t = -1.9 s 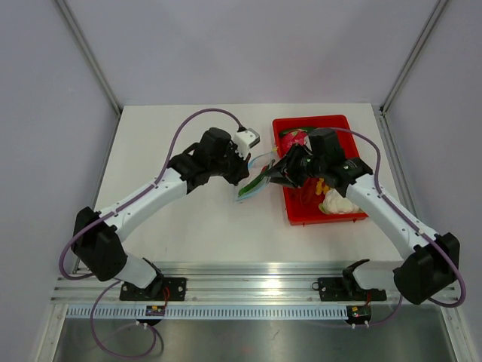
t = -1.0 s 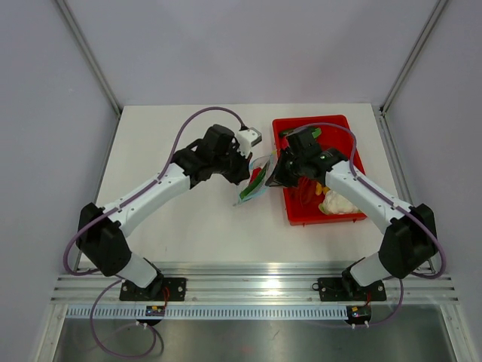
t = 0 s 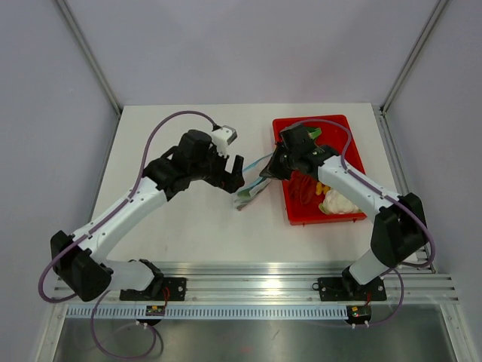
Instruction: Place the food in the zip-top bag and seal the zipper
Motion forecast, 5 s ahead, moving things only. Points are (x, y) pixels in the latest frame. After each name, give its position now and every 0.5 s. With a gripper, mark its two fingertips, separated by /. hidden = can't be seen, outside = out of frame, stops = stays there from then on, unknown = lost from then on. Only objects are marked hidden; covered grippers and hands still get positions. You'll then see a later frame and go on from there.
clear zip-top bag with blue zipper: (253, 180) (252, 182) (251, 182) (252, 180) (253, 188) (248, 194) (241, 190) (242, 191) (242, 192) (246, 189) (249, 189)
green chili pepper: (252, 190) (250, 190) (248, 190) (251, 188) (251, 197) (244, 203) (237, 200) (239, 201) (240, 201) (251, 196) (254, 197)
red chili pepper: (253, 189) (251, 189) (250, 190) (254, 188) (254, 197) (247, 203) (240, 200) (242, 201) (244, 201) (255, 196) (260, 197)
dark green cucumber: (252, 187) (251, 187) (250, 186) (253, 183) (253, 193) (246, 199) (242, 195) (243, 197) (242, 196) (247, 193) (250, 193)
robot's left gripper: (222, 171)/(244, 183) (233, 187)/(252, 202) (247, 186)/(248, 186) (241, 181)/(241, 181) (238, 188)/(238, 188) (230, 193)/(230, 193) (223, 190)/(223, 190) (224, 191)/(224, 191) (224, 191)/(224, 191) (222, 174)/(226, 190) (263, 165)/(266, 182)
robot's right gripper: (262, 175)/(262, 175) (257, 174)/(257, 174) (256, 164)/(261, 172) (279, 152)/(292, 155) (285, 176)/(294, 162) (283, 183)/(292, 164) (281, 191)/(286, 171) (271, 192)/(274, 174) (269, 181)/(269, 178) (271, 176)/(271, 176) (270, 172)/(270, 172)

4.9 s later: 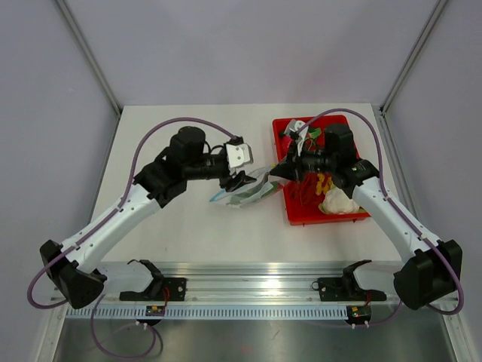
clear zip-top bag with blue zipper: (249, 189) (248, 193) (249, 194) (248, 193) (248, 195) (248, 195) (249, 195) (248, 196) (247, 198) (249, 197) (252, 190)
red chili pepper: (259, 196) (262, 200) (263, 199) (262, 197) (263, 198) (263, 199) (263, 201) (261, 205) (260, 208) (260, 208) (265, 198)
robot's left gripper: (253, 161)/(256, 179) (271, 166)/(273, 175) (273, 170)/(274, 175) (274, 170)/(276, 178) (275, 170)/(276, 175) (274, 170)/(275, 174) (273, 170)/(274, 172) (269, 174)/(269, 175) (269, 178)/(269, 179) (270, 178)/(270, 178) (265, 173)/(265, 174)

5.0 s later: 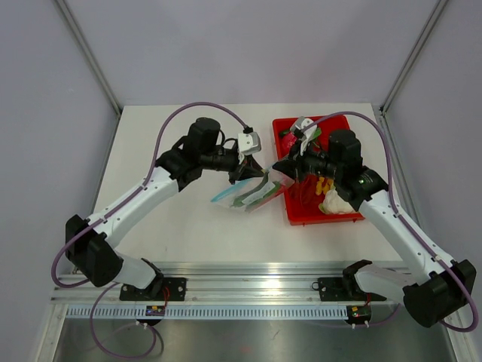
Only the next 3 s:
clear zip-top bag with blue zipper: (252, 189) (260, 175) (254, 171) (234, 178) (241, 179) (253, 187) (255, 193)
green chili pepper: (261, 195) (260, 184) (258, 181) (228, 186) (236, 185) (243, 185) (243, 186)
red chili pepper: (266, 198) (265, 188) (262, 185) (229, 192) (239, 188) (245, 190) (245, 192)
dark green cucumber: (252, 191) (253, 178) (250, 173) (227, 180) (235, 180) (240, 179) (240, 179)
robot's left gripper: (264, 174)/(264, 174) (233, 180)/(233, 180) (215, 178)/(215, 178) (208, 172)/(208, 173) (201, 171)/(214, 184) (187, 160)/(209, 173) (183, 161)/(207, 164)
robot's right gripper: (274, 164)/(274, 164) (279, 148)/(279, 148) (279, 144)/(279, 144) (267, 131)/(275, 126) (263, 124)/(275, 118) (282, 138)/(305, 137) (325, 156)/(352, 164)

